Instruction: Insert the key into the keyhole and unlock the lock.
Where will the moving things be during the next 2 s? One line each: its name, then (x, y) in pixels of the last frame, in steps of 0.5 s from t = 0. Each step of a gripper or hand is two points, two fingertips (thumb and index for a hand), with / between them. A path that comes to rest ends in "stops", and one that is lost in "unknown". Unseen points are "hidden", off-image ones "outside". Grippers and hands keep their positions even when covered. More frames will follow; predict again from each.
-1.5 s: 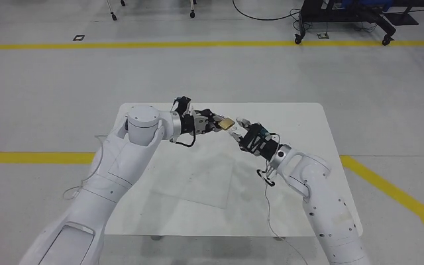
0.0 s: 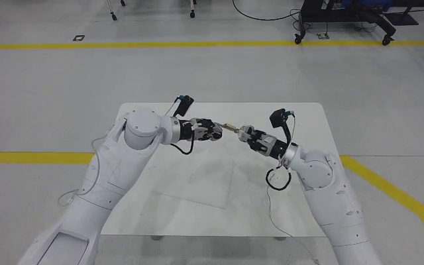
brass padlock: (226, 127) (211, 148) (195, 170) (191, 173) (187, 175)
small silver key: (237, 131) (219, 154) (201, 177) (197, 180) (194, 182)
robot's left gripper: (222, 130)/(223, 130) (214, 147)/(214, 147) (194, 169)/(194, 169) (181, 162)/(206, 145) (146, 134)/(171, 115)
robot's right gripper: (238, 132)/(238, 132) (241, 143)/(249, 134) (243, 153)/(257, 131) (244, 149)/(259, 127) (252, 140)/(267, 122)

